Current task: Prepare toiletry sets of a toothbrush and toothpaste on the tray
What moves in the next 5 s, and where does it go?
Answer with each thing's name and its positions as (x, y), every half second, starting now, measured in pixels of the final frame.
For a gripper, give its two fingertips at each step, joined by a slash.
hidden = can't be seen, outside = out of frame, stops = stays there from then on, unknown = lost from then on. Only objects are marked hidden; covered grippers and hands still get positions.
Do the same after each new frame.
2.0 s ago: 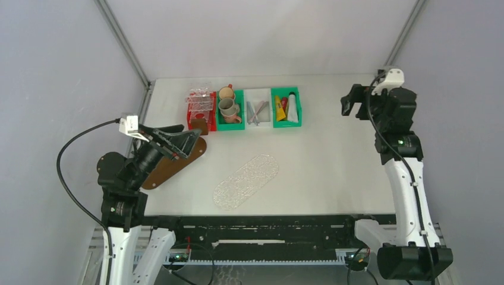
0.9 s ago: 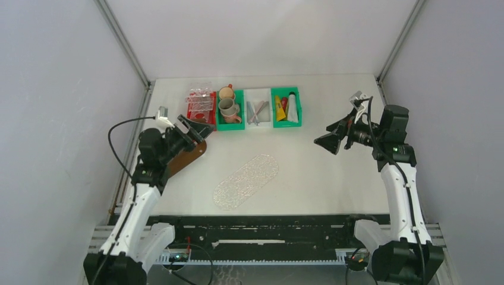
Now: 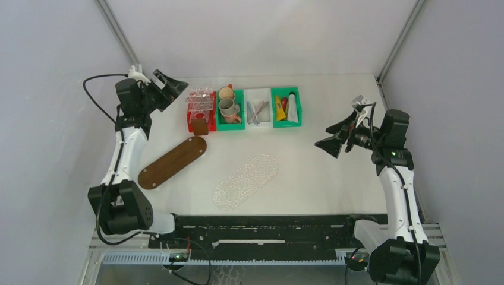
clear acrylic toothbrush holder: (200, 99) (200, 99) (200, 99) (200, 99) (200, 99) (200, 97) (197, 87) (193, 80) (202, 109) (215, 139) (223, 144)
robot's left gripper: (175, 96)/(186, 84) (173, 93)/(181, 80) (182, 96)/(187, 83) (188, 96)/(191, 84) (194, 96)/(195, 89) (195, 87)/(195, 87) (194, 83)/(194, 83) (185, 67)/(185, 67) (197, 109)/(197, 109) (211, 144)/(211, 144) (222, 147)/(222, 147)

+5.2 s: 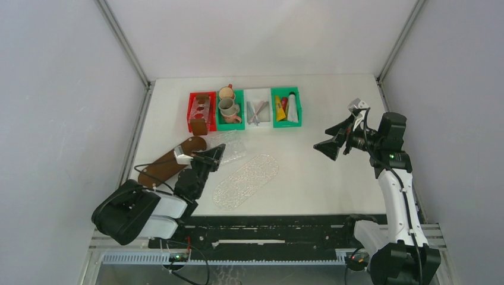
clear acrylic toothbrush holder: (227, 146) (230, 146) (231, 147) (232, 150) (232, 154) stops
robot's left gripper: (224, 144)/(224, 144) (227, 142)/(227, 142) (227, 144)/(227, 144) (227, 147)/(227, 147) (226, 149)/(226, 148) (224, 155)/(224, 151) (222, 156)/(223, 147) (222, 158)/(223, 148) (205, 175)/(209, 159) (186, 171)/(196, 157) (200, 140)/(202, 139)

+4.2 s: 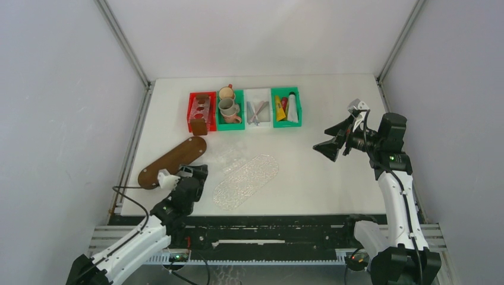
robot's left gripper: (198, 183)/(204, 166) (191, 153)/(196, 149) (205, 145)/(206, 144) (209, 149)/(211, 149) (210, 150)/(212, 150) (192, 137)/(200, 135) (177, 109)/(192, 104) (185, 118)/(198, 111) (190, 121)/(201, 113) (196, 113)/(202, 106) (199, 114)/(202, 111)

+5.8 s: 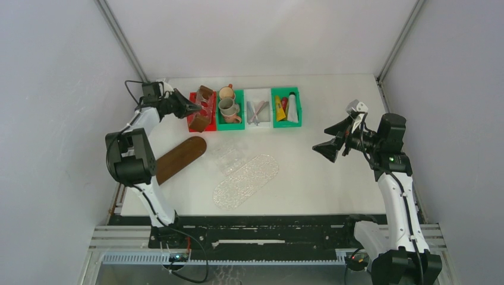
clear holder with brown wooden ends: (202, 109) (198, 101) (205, 99) (218, 102) (245, 112) (278, 123) (294, 125) (298, 126) (303, 130) (298, 136) (295, 140)
robot's left gripper: (201, 108)/(201, 108) (196, 99)/(196, 99) (196, 100)/(196, 100) (213, 106)/(213, 106) (239, 123)/(239, 123) (274, 129)/(274, 129) (288, 135)/(288, 135) (294, 136)/(294, 136) (297, 131)/(299, 134) (289, 124)/(293, 130) (292, 136)/(294, 139)
robot's right gripper: (313, 146)/(323, 131) (313, 146)/(324, 130) (313, 146)/(323, 131) (312, 149)/(321, 133) (312, 152)/(319, 135) (308, 153)/(310, 138) (305, 146)/(308, 137) (301, 146)/(301, 142) (300, 147)/(300, 147) (296, 157)/(296, 157) (295, 160)/(295, 160)

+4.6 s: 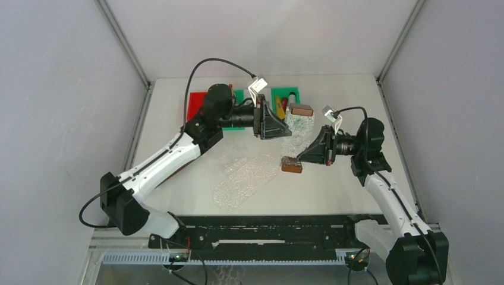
clear holder with brown wooden ends: (297, 138) (294, 141) (266, 135) (207, 122) (166, 123) (152, 130) (152, 134) (153, 136) (154, 138) (156, 139) (157, 143)
robot's left gripper: (289, 128)/(292, 133) (294, 138)/(294, 138) (271, 136)/(271, 136) (200, 116)/(200, 116) (161, 121)/(161, 121) (146, 129)/(146, 129) (148, 133)/(148, 133) (148, 134)/(148, 134) (149, 136)/(149, 135) (150, 139)/(147, 133) (153, 146)/(147, 135)
robot's right gripper: (296, 157)/(296, 157) (295, 160)/(295, 160) (300, 163)/(297, 150) (302, 160)/(301, 147) stops

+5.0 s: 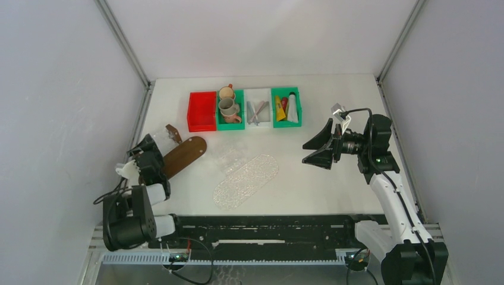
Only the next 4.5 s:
clear holder with brown wooden ends: (157, 143) (151, 141) (146, 138) (148, 139) (148, 139) (149, 138) (150, 136) (173, 130) (213, 130) (257, 140)
robot's left gripper: (153, 148)/(147, 135) (156, 160)/(151, 143) (144, 137)/(151, 121) (140, 130)/(157, 126) (143, 133)/(155, 134) (150, 136)/(153, 136) (153, 134)/(153, 134) (160, 119)/(160, 119) (211, 127)/(211, 127) (262, 150)/(262, 150)
robot's right gripper: (303, 159)/(303, 146) (303, 159)/(303, 146) (303, 160)/(303, 146) (301, 162)/(301, 147) (301, 161)/(301, 147) (301, 161)/(301, 147) (302, 161)/(302, 146) (302, 162)/(302, 147) (316, 146)/(320, 129) (321, 150)/(329, 128)

